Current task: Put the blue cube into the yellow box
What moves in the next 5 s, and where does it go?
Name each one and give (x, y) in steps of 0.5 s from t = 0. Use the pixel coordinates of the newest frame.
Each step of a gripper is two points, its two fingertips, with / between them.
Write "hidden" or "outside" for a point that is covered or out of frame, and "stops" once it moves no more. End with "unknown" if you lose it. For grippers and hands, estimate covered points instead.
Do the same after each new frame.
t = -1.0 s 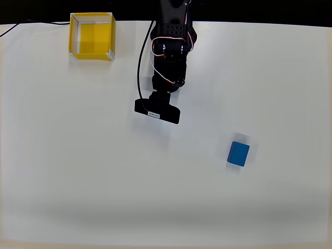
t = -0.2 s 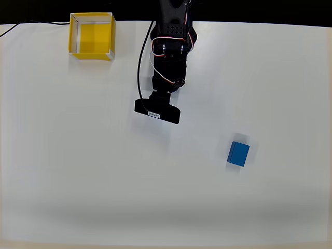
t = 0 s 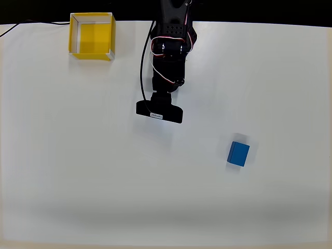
blue cube: (239, 154) (239, 154) (239, 154) (239, 154) (239, 154) (239, 154) (240, 155) (231, 154) (158, 178) (48, 85) (65, 58)
gripper: (165, 92)/(165, 92) (165, 108)/(179, 111) (177, 144)/(203, 155) (203, 163)/(233, 176) (226, 155)/(258, 166) (232, 145)/(260, 154) (232, 152)/(252, 157) (222, 154)/(235, 156) (146, 176)/(162, 180) (45, 78)/(52, 93) (60, 17)/(60, 32)

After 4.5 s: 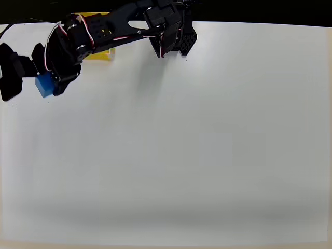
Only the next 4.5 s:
blue cube: (48, 85) (65, 58) (81, 32) (85, 30) (88, 34) (90, 36) stops
gripper: (45, 78)/(52, 93) (60, 17)/(60, 32) (80, 21)/(79, 35) (84, 25)/(83, 38) (91, 28)/(89, 46) (91, 23)/(89, 45) (88, 24)/(90, 47) (117, 81)/(127, 89) (164, 100)/(165, 100) (168, 95)/(168, 95)

